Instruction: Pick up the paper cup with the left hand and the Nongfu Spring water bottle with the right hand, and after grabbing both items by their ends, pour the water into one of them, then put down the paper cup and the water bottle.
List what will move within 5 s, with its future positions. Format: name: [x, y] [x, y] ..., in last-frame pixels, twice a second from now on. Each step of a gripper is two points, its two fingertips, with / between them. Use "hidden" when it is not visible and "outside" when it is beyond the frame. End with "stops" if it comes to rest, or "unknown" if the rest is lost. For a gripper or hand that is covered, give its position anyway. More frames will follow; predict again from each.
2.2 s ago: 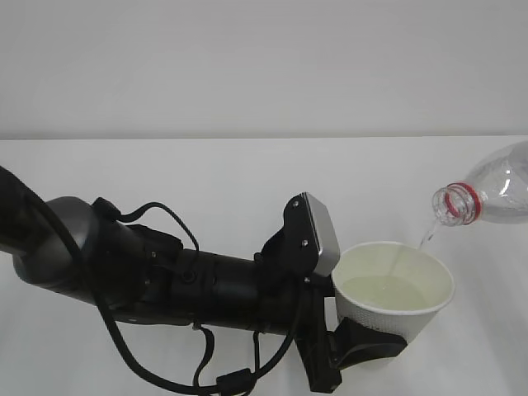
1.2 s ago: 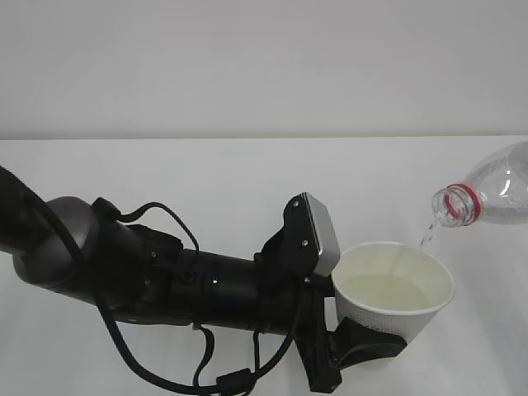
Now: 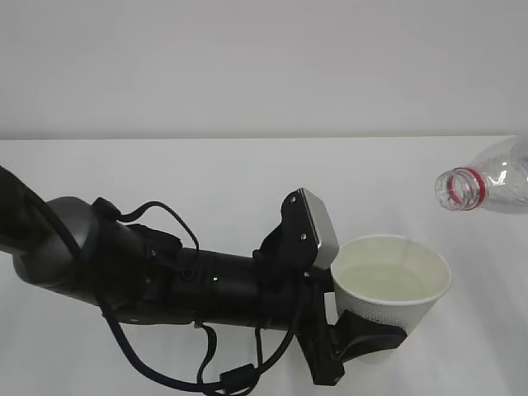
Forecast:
white paper cup: [389, 293] [390, 291] [391, 289] [390, 287] [387, 286] [386, 286] [386, 285] [386, 285] [387, 284] [389, 282] [390, 281]
clear water bottle with red label: [498, 178] [505, 152] [516, 114] hidden [522, 212] [518, 214] [512, 209] [508, 200] [502, 194] stops
robot's left gripper: [379, 290]/[400, 335] [380, 288]/[401, 331] [384, 286]/[405, 330] [381, 282]/[403, 325] [378, 283]/[400, 325] [376, 283]/[398, 325] [376, 282]/[398, 324] [376, 282]/[398, 324] [378, 282]/[400, 323] [382, 279]/[404, 321] [382, 279]/[405, 321]
robot's right gripper: outside outside outside outside outside [521, 171]/outside [498, 181]/outside [483, 186]/[523, 186] [468, 186]/[507, 185] stops

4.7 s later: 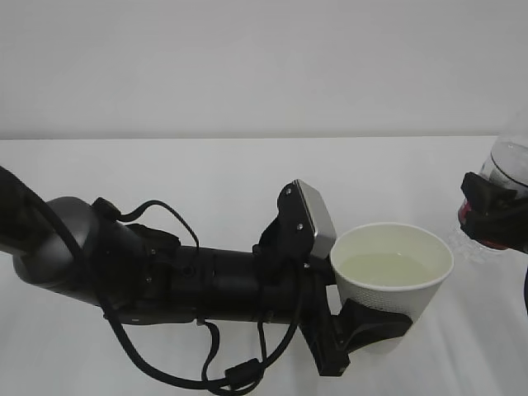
white paper cup: [390, 281] [390, 280] [390, 280] [390, 280] [390, 278] [388, 275] [388, 274] [388, 274] [376, 263] [340, 233] [319, 215]
clear water bottle with red label: [501, 192] [501, 194] [504, 216] [499, 218] [496, 211] stops
robot's left gripper: [383, 279]/[405, 321] [382, 278]/[405, 320] [382, 278]/[405, 320] [382, 278]/[405, 319] [382, 277]/[405, 319] [380, 272]/[404, 312] [380, 272]/[404, 312] [380, 272]/[404, 312] [373, 268]/[398, 305] [334, 235]/[357, 264] [311, 222]/[333, 247]
robot's right gripper: [470, 186]/[509, 185] [470, 189]/[509, 188] [476, 214]/[515, 213] [467, 224]/[505, 223] [458, 222]/[495, 221] [453, 221]/[499, 220] [449, 221]/[503, 220] [465, 231]/[521, 230] [488, 230]/outside [480, 223]/outside [480, 223]/outside

